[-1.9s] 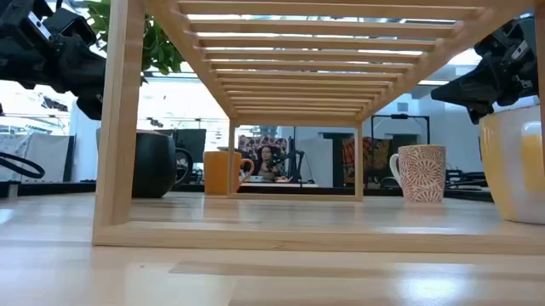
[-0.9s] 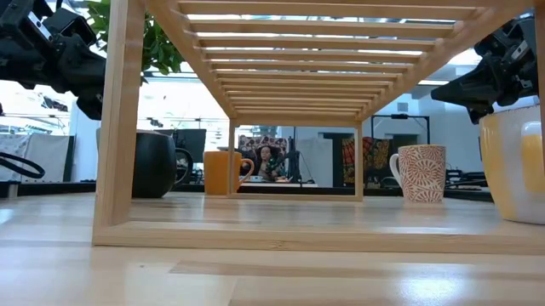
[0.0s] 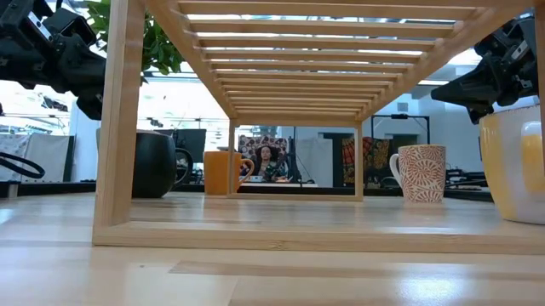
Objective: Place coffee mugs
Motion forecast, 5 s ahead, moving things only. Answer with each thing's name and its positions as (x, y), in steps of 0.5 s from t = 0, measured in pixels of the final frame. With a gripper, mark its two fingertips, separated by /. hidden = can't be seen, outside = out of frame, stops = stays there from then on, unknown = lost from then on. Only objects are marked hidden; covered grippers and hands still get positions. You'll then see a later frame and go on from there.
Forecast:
red and white patterned mug: (420, 173) (420, 173) (420, 173) (420, 173) (420, 173) (420, 173) (420, 173) (412, 139) (388, 102) (359, 77) (340, 64)
right gripper: (431, 93)/(433, 97) (431, 93)/(433, 97) (432, 80)/(436, 85) (424, 65)/(440, 68) (416, 94)/(442, 95) (424, 140)/(447, 141) (427, 160)/(445, 159) (421, 131)/(431, 132) (401, 92)/(408, 94) (376, 67)/(382, 68) (360, 54)/(366, 54)

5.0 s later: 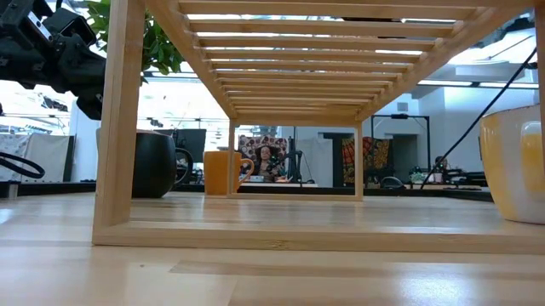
left gripper: (133, 88)/(138, 87) (133, 88)/(138, 87) (133, 88)/(138, 87) (133, 88)/(138, 87) (133, 88)/(138, 87) (133, 81)/(138, 79) (132, 60)/(138, 58) (119, 59)/(137, 51) (106, 103)/(138, 93) (111, 133)/(140, 132) (110, 146)/(133, 146)
right gripper: (360, 54)/(366, 54) (360, 57)/(366, 58) (360, 58)/(369, 59) (350, 57)/(374, 58) (343, 44)/(373, 46) (373, 37)/(402, 40) (396, 34)/(424, 37) stops

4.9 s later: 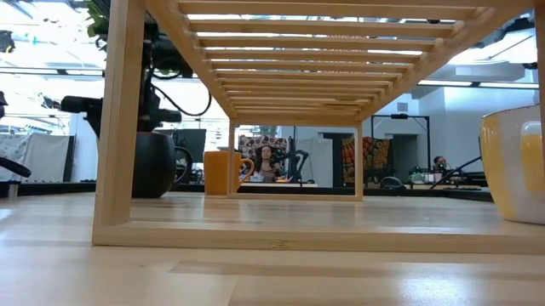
black mug: (149, 165) (150, 128) (182, 104) (222, 82) (261, 61) (267, 65) stops
left gripper: (108, 153)/(134, 153) (116, 120)/(129, 116) (151, 95)/(161, 91) (194, 72)/(202, 69) (236, 49)/(243, 48) (238, 54)/(245, 52) (237, 43)/(259, 41) outside outside outside outside
right gripper: (396, 34)/(424, 37) (396, 34)/(424, 37) (392, 36)/(420, 39) (387, 38)/(414, 41) (382, 41)/(409, 43) (377, 42)/(404, 44) (367, 43)/(393, 46) (373, 32)/(400, 36) (429, 25)/(459, 27) (513, 61)/(543, 71) (532, 109)/(543, 109)

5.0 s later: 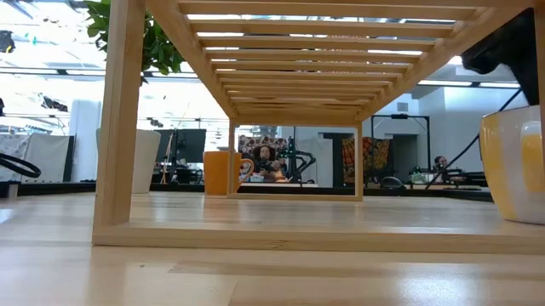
yellow and white mug: (525, 165) (525, 165) hidden hidden hidden hidden (365, 44) (365, 44) (361, 44) (359, 45) (357, 46)
right gripper: (532, 109)/(543, 109) (542, 140)/(543, 142) outside outside outside outside (393, 29)/(400, 31) (393, 29)/(400, 31) (388, 29)/(396, 31) (386, 30)/(394, 32) (383, 31)/(392, 32)

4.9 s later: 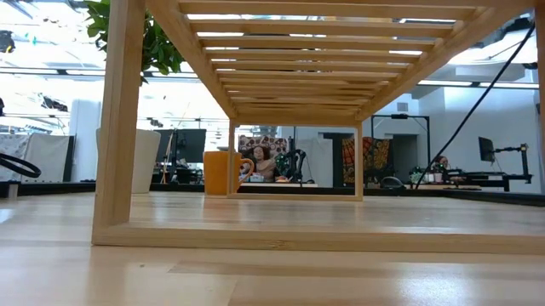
orange mug: (225, 173) (225, 173) (225, 173) (225, 173) (225, 173) (225, 173) (225, 173) (225, 173) (225, 173) (225, 172) (211, 154)
left gripper: outside outside outside outside outside outside outside (189, 136)/(207, 131) (203, 155)/(219, 149) (205, 164)/(218, 160) (189, 144)/(194, 142)

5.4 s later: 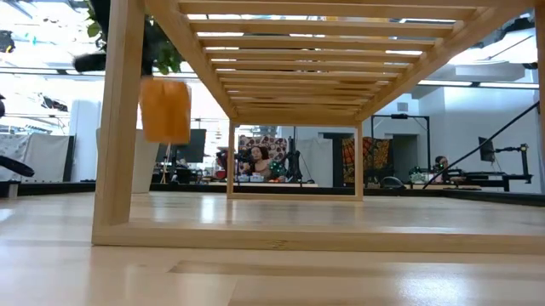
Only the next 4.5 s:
orange mug: (165, 110) (215, 32) (260, 29) (264, 37) stops
left gripper: (139, 96)/(145, 94) (186, 19)/(193, 17) (230, 14)/(237, 13) (233, 21)/(244, 20) (230, 23)/(251, 22) outside outside outside outside outside

